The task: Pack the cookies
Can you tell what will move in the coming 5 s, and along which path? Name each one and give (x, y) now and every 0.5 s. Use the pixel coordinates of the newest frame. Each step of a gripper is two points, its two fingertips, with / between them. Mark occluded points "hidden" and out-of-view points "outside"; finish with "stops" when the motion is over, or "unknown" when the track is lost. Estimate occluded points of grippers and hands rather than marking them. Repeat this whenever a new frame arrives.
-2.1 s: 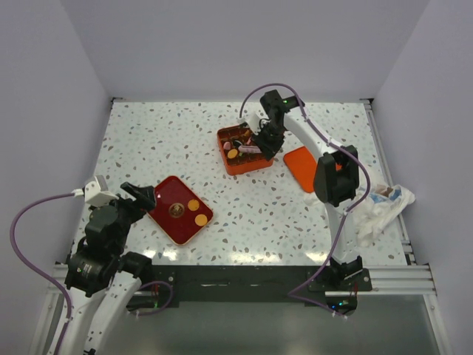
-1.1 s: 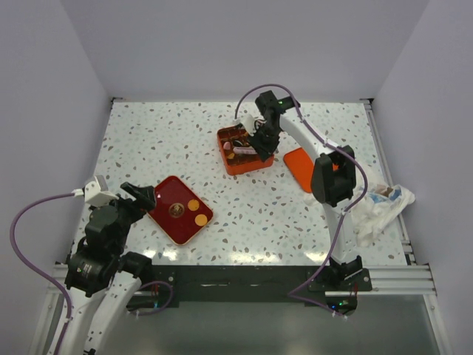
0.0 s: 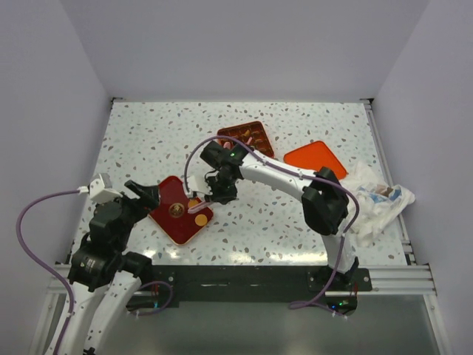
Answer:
robot's left gripper: (137, 198)/(156, 186) (137, 202)/(156, 188) (132, 205)/(151, 190) (130, 206)/(149, 191) stops
robot's right gripper: (223, 203)/(222, 199) (221, 196)/(219, 189) (224, 199)/(221, 191) (223, 199)/(220, 191) (222, 196)/(219, 188) (221, 197)/(218, 189) (221, 195)/(218, 187) (219, 195)/(215, 187) (219, 196)/(215, 188) (215, 197)/(211, 191) (227, 195)/(224, 189)

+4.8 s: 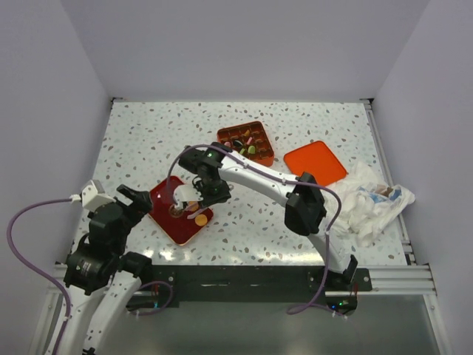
pink-tipped metal tongs: (203, 204) (209, 193) (214, 214) (211, 216) (212, 215) (214, 213) (213, 214) (211, 215) (208, 216) stops
robot's left gripper: (127, 207)/(146, 192) (131, 206)/(150, 192) (135, 205)/(154, 192) stops
robot's right gripper: (224, 200)/(221, 194) (228, 192)/(226, 187) (228, 221)/(228, 216) (222, 225)/(224, 221) (222, 225)/(225, 221) (223, 223)/(227, 218) (223, 225)/(227, 220) (222, 226)/(226, 221) (219, 226)/(224, 219) stops

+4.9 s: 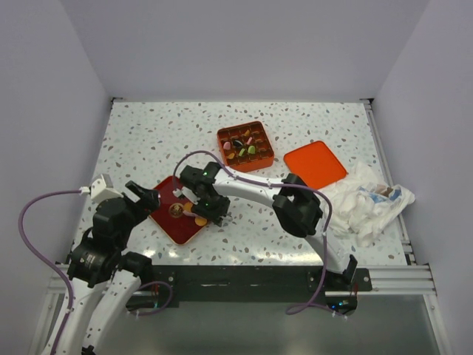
pink-tipped metal tongs: (205, 216) (205, 216) (203, 215) (202, 213) (215, 203) (238, 183) (258, 159) (270, 144) (276, 138) (270, 141) (265, 144)
round orange cookie: (188, 208) (187, 208) (184, 207) (182, 206) (193, 196) (214, 173) (236, 148) (245, 140) stops
robot's left gripper: (136, 204)/(155, 191) (136, 204)/(155, 191) (136, 204)/(155, 191) (136, 204)/(155, 191) (136, 204)/(155, 190) (139, 201)/(158, 188) (141, 198)/(160, 186) (142, 198)/(161, 186) stops
robot's right gripper: (219, 225)/(224, 217) (220, 224)/(223, 217) (218, 222)/(221, 215) (216, 221)/(219, 214) (226, 217)/(228, 209) (252, 193)/(254, 186) (271, 164)/(274, 157) (285, 152)/(287, 145) (290, 147)/(292, 142) (282, 150)/(284, 145) (278, 154)/(280, 148)

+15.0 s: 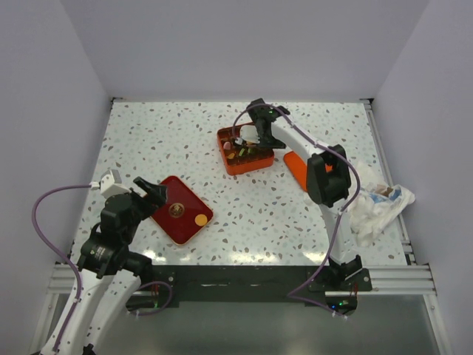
robot's left gripper: (146, 198)/(164, 186) (146, 198)/(164, 186) (146, 198)/(164, 186) (146, 198)/(164, 186) (146, 198)/(164, 186) (146, 198)/(164, 186) (146, 198)/(164, 186) (146, 199)/(164, 187) (146, 200)/(164, 188) (146, 200)/(164, 188) (154, 192)/(172, 182)
robot's right gripper: (285, 145)/(285, 138) (285, 144)/(285, 137) (285, 140)/(284, 134) (284, 139)/(284, 134) (284, 135)/(284, 130) (287, 137)/(287, 132) (286, 138)/(287, 133) (285, 141)/(285, 136) (285, 138)/(286, 133) (284, 141)/(285, 137) (288, 144)/(288, 139)

